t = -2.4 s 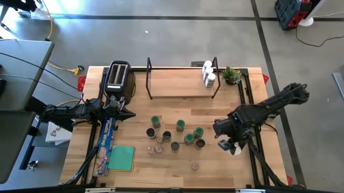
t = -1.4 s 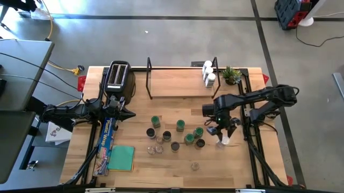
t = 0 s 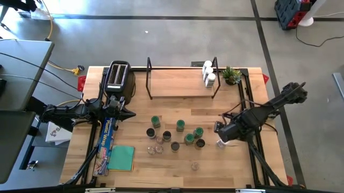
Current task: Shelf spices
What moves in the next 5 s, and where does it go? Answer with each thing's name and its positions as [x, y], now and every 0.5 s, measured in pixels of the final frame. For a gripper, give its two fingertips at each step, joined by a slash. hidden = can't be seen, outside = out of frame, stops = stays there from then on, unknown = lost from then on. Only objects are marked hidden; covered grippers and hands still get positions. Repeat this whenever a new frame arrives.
robot's right gripper: [222, 134]/[234, 138] [218, 138]/[229, 142] [222, 139]/[230, 141] [219, 137]/[227, 136] [216, 134]/[221, 130] [216, 135]/[219, 130] [217, 138]/[219, 130] [219, 141]/[223, 134] [216, 138]/[225, 134] [219, 139]/[226, 137] [212, 124]/[217, 119]

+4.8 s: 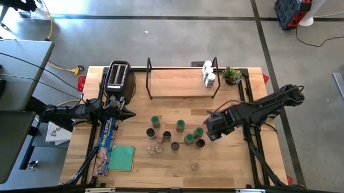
white-lidded spice jar: hidden [202, 97] [205, 89] [207, 88] [208, 87] [208, 87] [209, 88] [209, 88] [210, 88] [212, 88] [213, 87]
robot's right gripper: [217, 136]/[223, 133] [206, 103]/[210, 97] [210, 92]/[210, 86] [211, 89]/[211, 83] [212, 88]/[212, 82] [213, 89]/[213, 83] [214, 92]/[215, 85] [215, 90]/[216, 82] [216, 89]/[217, 82] [216, 88]/[218, 81] [213, 83]/[217, 76]

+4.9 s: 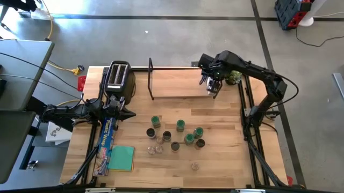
green-lidded spice jar: [181, 125] [181, 125] [181, 125] [181, 125] hidden hidden hidden hidden hidden hidden [209, 124]
robot's right gripper: [214, 85]/[217, 77] [206, 78]/[210, 71] [189, 105]/[191, 97] [181, 123]/[182, 113] [178, 128]/[179, 118] [182, 123]/[184, 114] [195, 115]/[202, 110] [192, 117]/[200, 115] [190, 114]/[199, 113] [191, 111]/[198, 111] [197, 124]/[203, 123]

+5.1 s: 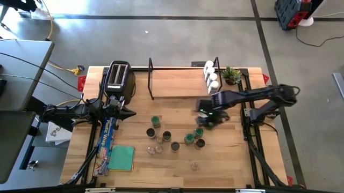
green-lidded spice jar: [209, 124] [227, 140] [222, 139] [217, 139] [214, 138] hidden hidden hidden [211, 129] [199, 100] [193, 73]
robot's right gripper: [205, 128]/[211, 127] [226, 144]/[233, 143] [217, 144]/[223, 144] [213, 143]/[223, 143] [219, 138]/[228, 134] [221, 145]/[212, 136] [221, 142]/[212, 134] [220, 141]/[212, 134] [218, 141]/[214, 134] [197, 99]/[200, 93] [193, 73]/[193, 67]

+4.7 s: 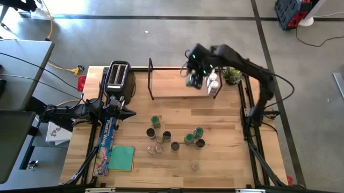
green-lidded spice jar: [191, 80] [195, 68] [197, 66] [198, 67] stops
robot's right gripper: [192, 82]/[195, 76] [194, 69]/[195, 64] [197, 65]/[199, 60] [198, 69]/[199, 64] [199, 69]/[200, 63] [199, 69]/[200, 63] [198, 65]/[199, 58] [185, 80]/[185, 73] [199, 121]/[198, 115] [195, 144]/[191, 136] [190, 143]/[187, 133]

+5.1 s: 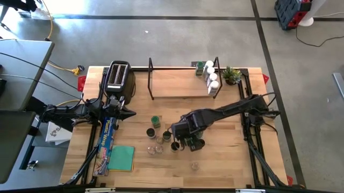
green-lidded spice jar: [189, 139] [189, 139] [189, 139] [191, 109] [196, 80] [198, 79] [199, 78] [199, 76] [199, 76] [199, 76] hidden
robot's right gripper: [189, 141]/[186, 131] [189, 143]/[187, 133] [189, 138]/[189, 131] [182, 114]/[183, 108] [196, 84]/[197, 78] [198, 82]/[199, 77] [199, 81]/[200, 74] [200, 79]/[202, 72] [199, 76]/[201, 69] [199, 73]/[201, 65] [201, 86]/[201, 83]

